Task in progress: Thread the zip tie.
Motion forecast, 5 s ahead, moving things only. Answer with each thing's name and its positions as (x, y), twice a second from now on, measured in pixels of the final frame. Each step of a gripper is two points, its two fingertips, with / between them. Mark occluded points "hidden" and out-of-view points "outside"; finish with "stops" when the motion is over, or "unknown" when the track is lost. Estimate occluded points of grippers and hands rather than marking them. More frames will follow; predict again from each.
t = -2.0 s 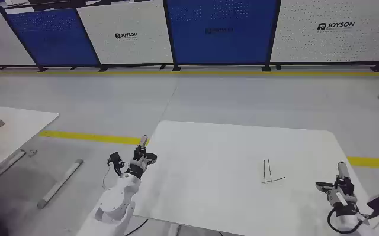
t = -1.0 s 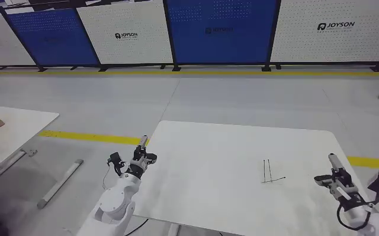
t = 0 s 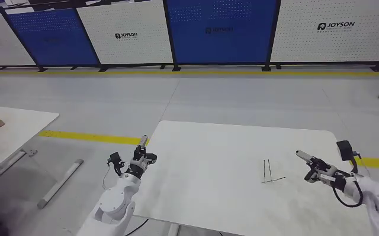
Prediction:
robot's right gripper: (298, 151)/(307, 174) (287, 156)/(303, 178) (280, 161)/(301, 179) (276, 164)/(298, 181) (275, 164)/(294, 181) (280, 164)/(298, 183) (282, 171)/(291, 180) (282, 174)/(287, 179) (281, 175)/(285, 178) (283, 176)/(283, 176) (286, 173)/(286, 174)

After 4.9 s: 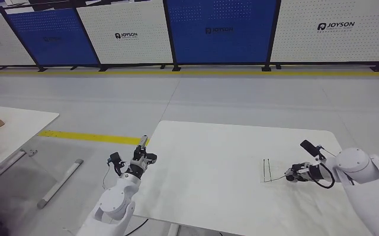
black zip tie: (275, 179) (281, 176) (278, 172) (272, 170) (263, 166) (248, 158) (242, 156) (236, 156) (236, 155) stops
robot's left gripper: (152, 154)/(145, 135) (152, 154)/(145, 135) (152, 154)/(145, 135) (152, 154)/(145, 135) (152, 155)/(145, 135) (152, 154)/(145, 135) (174, 163)/(174, 143) (186, 171)/(190, 151) stops
robot's right gripper: (285, 174)/(285, 174) (292, 172)/(292, 172) (289, 168)/(289, 168) (280, 166)/(280, 166) (273, 159)/(273, 159) (257, 154)/(257, 154) (252, 152)/(252, 153) (247, 154)/(247, 154) (248, 152)/(248, 152) (242, 153)/(242, 153) (241, 153)/(241, 153)

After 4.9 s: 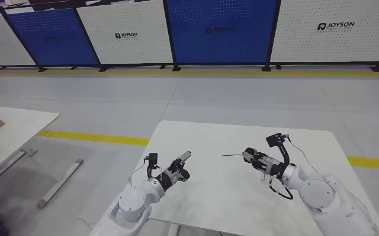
black zip tie: (233, 155) (231, 156) (229, 158) (224, 162) (220, 165) (218, 166) stops
robot's left gripper: (186, 171)/(190, 151) (186, 171)/(190, 151) (189, 174)/(190, 150) (193, 178)/(190, 150) (202, 186)/(195, 154) (202, 181)/(194, 150) (211, 183)/(200, 150) (213, 179)/(203, 147) (215, 184)/(204, 151) (217, 180)/(205, 151) (213, 166)/(213, 165)
robot's right gripper: (242, 153)/(242, 153) (236, 158)/(236, 157) (237, 155)/(237, 155) (231, 161)/(231, 161) (226, 165)/(226, 164) (225, 165)/(225, 165) (222, 167)/(222, 166) stops

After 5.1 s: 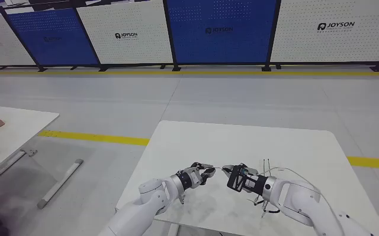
robot's left gripper: (213, 166)/(213, 165) (217, 176)/(210, 157) (216, 168)/(215, 168) (215, 170)/(213, 164) (217, 176)/(211, 159) (216, 168)/(216, 168) (211, 165)/(211, 164) (207, 163)/(207, 163) stops
robot's right gripper: (222, 169)/(222, 168) (222, 169)/(222, 168) (222, 169)/(222, 168) (222, 169)/(222, 168) (222, 169)/(222, 168) (222, 169)/(222, 168) (220, 179)/(231, 157) (225, 185)/(244, 154) (225, 178)/(243, 161) (226, 174)/(241, 164) (237, 169)/(235, 180)

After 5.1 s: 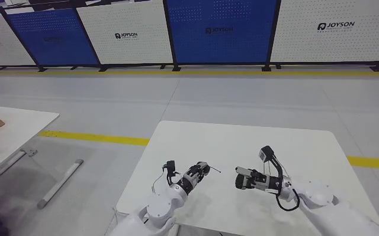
black zip tie: (213, 168) (213, 169) (217, 169) (220, 171) stops
robot's left gripper: (206, 162)/(206, 162) (207, 162)/(207, 162) (211, 163)/(211, 163) (215, 164)/(215, 164) (216, 164)/(216, 164) (216, 164)/(216, 164) (215, 164)/(215, 164) (213, 173)/(216, 157) (213, 180)/(216, 161) stops
robot's right gripper: (237, 168)/(235, 180) (236, 169)/(234, 181) (227, 164)/(229, 180) (223, 165)/(226, 181) (224, 164)/(227, 181) (225, 168)/(227, 180) (225, 175)/(225, 175) stops

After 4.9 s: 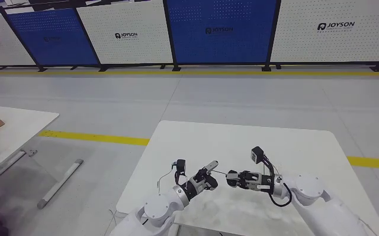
black zip tie: (219, 172) (219, 172) (219, 171) (219, 172) (219, 171) (219, 171) (216, 170) (214, 166) stops
robot's left gripper: (214, 180)/(217, 160) (217, 178)/(219, 161) (221, 170)/(221, 169) (218, 175)/(221, 163) (221, 170)/(221, 170) (221, 170)/(221, 170) (217, 168)/(217, 168) (214, 164)/(214, 163) stops
robot's right gripper: (225, 176)/(225, 176) (225, 176)/(225, 176) (225, 176)/(225, 176) (225, 176)/(225, 176) (225, 176)/(225, 176) (229, 170)/(229, 177) (248, 164)/(241, 180) (248, 164)/(241, 180) (264, 159)/(262, 176) (264, 157)/(267, 176) (262, 161)/(284, 170)

